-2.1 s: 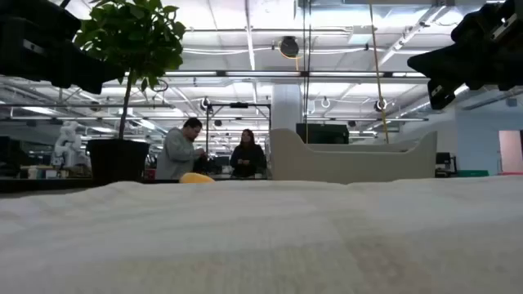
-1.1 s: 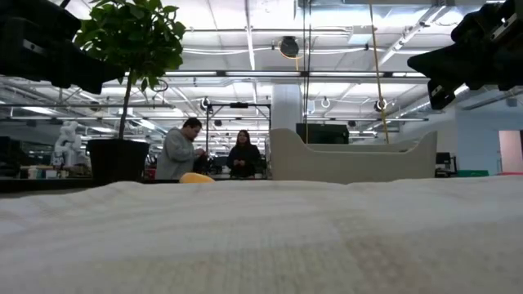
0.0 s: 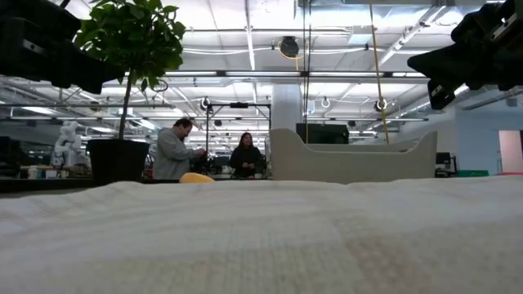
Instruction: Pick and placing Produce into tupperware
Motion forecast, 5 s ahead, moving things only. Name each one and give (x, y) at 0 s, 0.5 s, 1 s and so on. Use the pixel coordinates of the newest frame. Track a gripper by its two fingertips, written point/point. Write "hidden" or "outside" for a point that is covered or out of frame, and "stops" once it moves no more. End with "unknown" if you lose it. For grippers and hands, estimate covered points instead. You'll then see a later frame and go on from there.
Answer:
robot's left gripper: (124, 73)/(124, 73) (124, 73)/(124, 73) (124, 73)/(124, 73) (124, 72)/(124, 72) (126, 56)/(126, 56) (129, 49)/(129, 49) (146, 34)/(146, 34) outside outside outside outside

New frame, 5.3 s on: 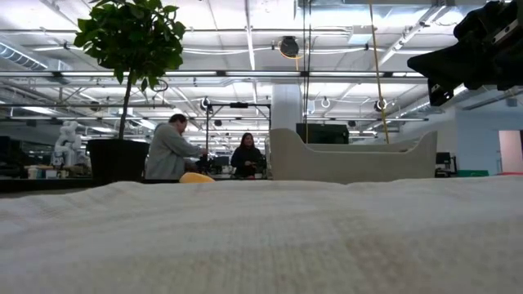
robot's left gripper: outside (245, 21)/(245, 21) (253, 46)/(247, 48) (252, 45)/(226, 48) (227, 81)/(189, 95) (230, 129)/(184, 148) (232, 145)/(176, 156) (231, 167)/(173, 179) (224, 190)/(166, 202) (227, 197)/(170, 208) (226, 198)/(167, 209)

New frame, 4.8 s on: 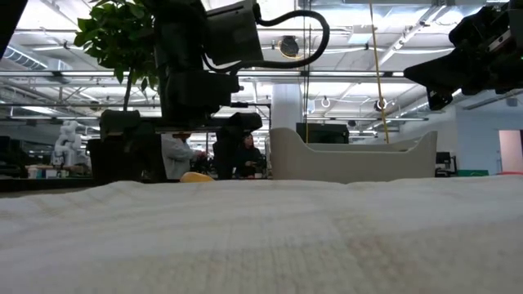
yellow toy banana: (198, 185) (197, 185) (196, 185) (202, 178) (213, 167) (225, 109) (223, 66) (225, 71) (246, 53) (262, 33) (284, 20)
robot's left gripper: (226, 198)/(168, 209) (224, 199)/(168, 209) (210, 202)/(178, 207) (214, 201)/(189, 206) (226, 175)/(203, 181) (238, 116)/(222, 118) (239, 72)/(230, 66) (240, 75)/(233, 69) (262, 55)/(259, 45) (271, 43)/(269, 31) (298, 19)/(298, 5)

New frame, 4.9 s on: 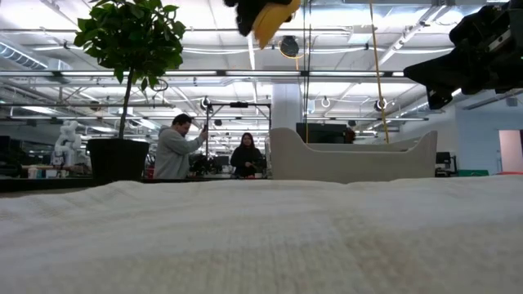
yellow toy banana: (275, 17) (316, 42) (338, 83) (342, 120) (338, 138) (335, 149) (333, 156) (331, 160) hidden hidden hidden
robot's left gripper: (292, 17)/(292, 2) (335, 38)/(336, 24) (355, 85)/(357, 75) (364, 127)/(368, 119) (349, 151)/(352, 146) (345, 158)/(351, 154) (342, 174)/(348, 172) (343, 174)/(348, 172) (344, 174)/(349, 171) (342, 179)/(346, 177) (349, 160)/(353, 157)

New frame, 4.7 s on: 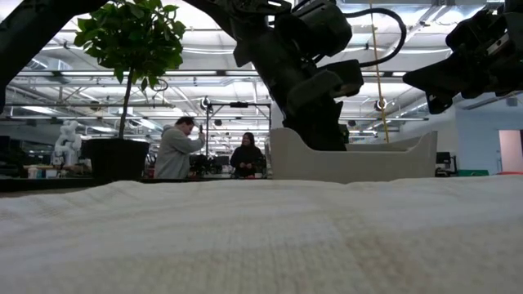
robot's left gripper: (345, 177)/(349, 175) (352, 143)/(355, 140) (344, 137)/(344, 137) (343, 138)/(343, 138) (343, 138)/(343, 138) (341, 139)/(342, 139) (338, 139)/(338, 139) (338, 138)/(338, 139) (321, 48)/(321, 48) outside (222, 6)/(222, 6)

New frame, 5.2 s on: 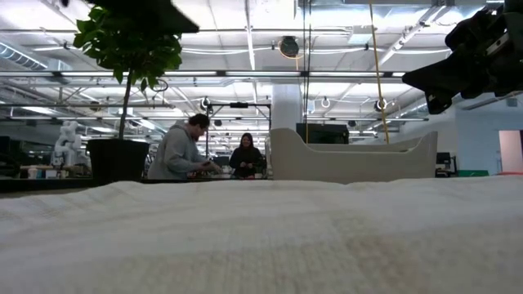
robot's left gripper: (200, 27)/(200, 27) (172, 37)/(172, 37) (157, 42)/(157, 42) (145, 63)/(145, 63) (148, 65)/(148, 65) stops
robot's right gripper: (408, 85)/(408, 85) (408, 85)/(408, 85) (408, 85)/(408, 85) (407, 81)/(407, 81) (407, 81)/(407, 81) (407, 78)/(407, 78) (412, 58)/(412, 58) (410, 41)/(410, 41) (403, 39)/(403, 39) (411, 43)/(411, 43) (426, 40)/(420, 50)

